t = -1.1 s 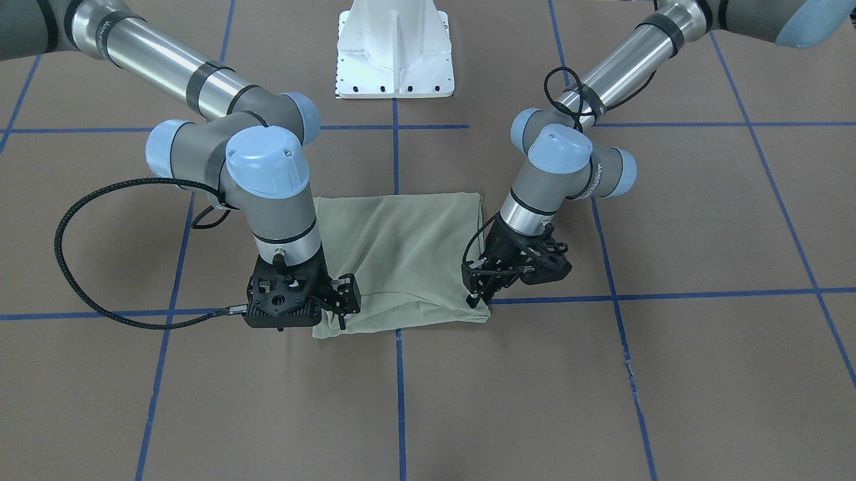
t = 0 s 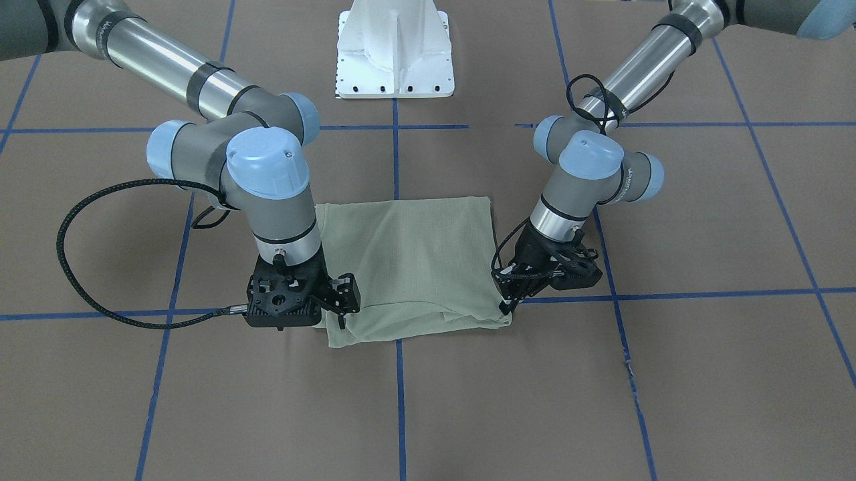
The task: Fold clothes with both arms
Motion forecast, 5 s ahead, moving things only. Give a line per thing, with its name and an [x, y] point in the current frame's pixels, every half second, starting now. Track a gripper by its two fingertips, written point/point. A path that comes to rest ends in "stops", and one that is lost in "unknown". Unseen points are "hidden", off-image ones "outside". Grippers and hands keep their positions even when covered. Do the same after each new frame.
robot's left gripper: [505, 312]/[504, 312] [513, 313]/[505, 314] [579, 303]/[537, 299] [711, 289]/[660, 276] outside/[842, 240] outside outside outside outside stops
robot's right gripper: [341, 325]/[284, 327] [338, 326]/[282, 327] [300, 330]/[242, 336] [111, 324]/[44, 343] outside outside outside outside outside outside outside

